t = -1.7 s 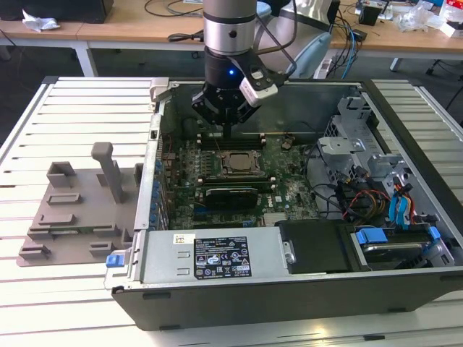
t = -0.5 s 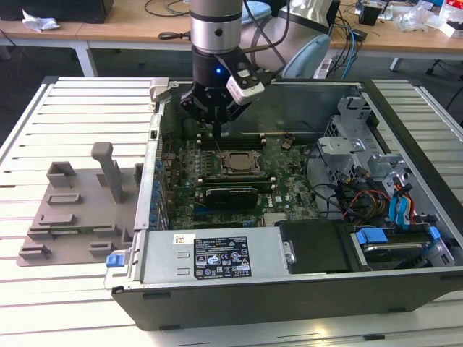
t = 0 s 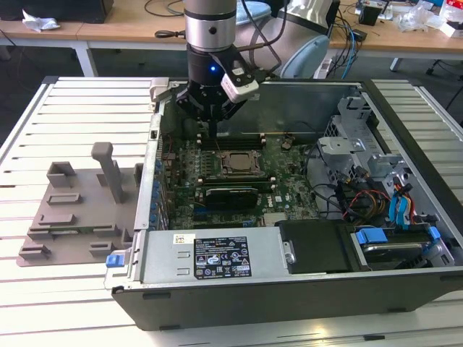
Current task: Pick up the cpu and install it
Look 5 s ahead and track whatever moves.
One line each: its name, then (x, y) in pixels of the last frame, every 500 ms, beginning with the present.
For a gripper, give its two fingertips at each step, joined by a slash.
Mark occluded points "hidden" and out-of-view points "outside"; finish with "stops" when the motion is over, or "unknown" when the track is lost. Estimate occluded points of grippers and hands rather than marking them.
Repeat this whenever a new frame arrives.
thin metal CPU socket lever: (217, 143) (217, 143) (217, 143) (218, 142) (222, 142) (227, 143) (231, 144) (236, 145) stops
gripper: (212, 136)/(212, 136) (203, 134)/(203, 134) (204, 134)/(204, 134) (210, 133)/(209, 133) (214, 132)/(214, 133) (218, 132)/(217, 132) (221, 132)/(221, 132) (224, 133)/(224, 133) (226, 135)/(226, 135) stops

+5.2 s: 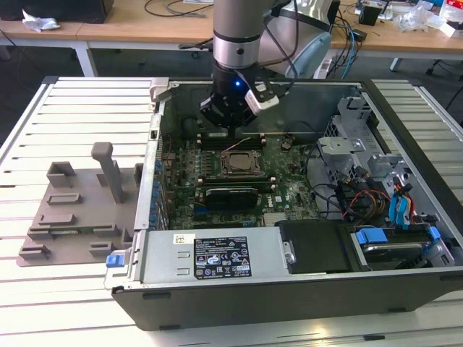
gripper: (228, 139)/(228, 139) (232, 142)/(231, 142) (233, 144)/(233, 144) (237, 145)/(236, 145) (239, 147)/(239, 147) (244, 149)/(244, 149) (246, 150)/(246, 150) (247, 146)/(246, 147) (248, 153)/(247, 153) stops

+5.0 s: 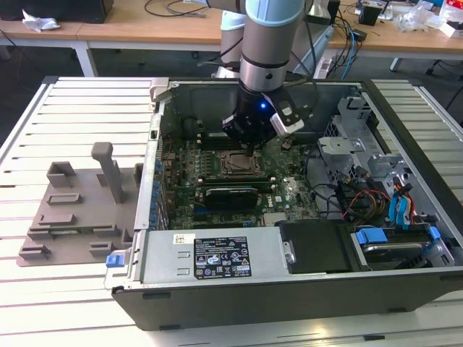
gripper: (249, 155)/(248, 155) (249, 151)/(249, 152) (250, 148)/(249, 148) (250, 144)/(250, 144) (251, 140)/(250, 140) (251, 138)/(251, 138) (251, 138)/(251, 138) (251, 139)/(251, 139) (252, 142)/(251, 142) (252, 143)/(252, 143) (253, 147)/(252, 147)

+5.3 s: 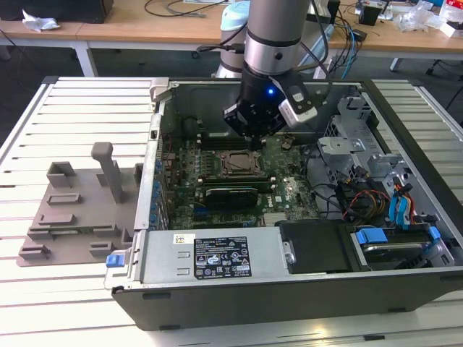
gripper: (253, 149)/(252, 149) (253, 151)/(253, 151) (254, 154)/(253, 154) (254, 157)/(254, 157) (254, 161)/(254, 161) (252, 159)/(252, 159) (245, 166)/(245, 166) (238, 169)/(238, 169) (230, 176)/(230, 176) (224, 178)/(224, 178) (219, 176)/(219, 176)

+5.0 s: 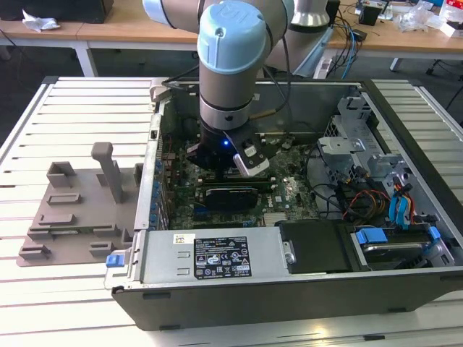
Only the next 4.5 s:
gripper: (219, 176)/(219, 176) (219, 175)/(219, 175) (220, 174)/(220, 174) (234, 174)/(234, 174) (243, 173)/(242, 173) (248, 171)/(248, 171) (251, 168)/(251, 168) (251, 161)/(251, 161) (252, 153)/(252, 153) (253, 148)/(253, 148)

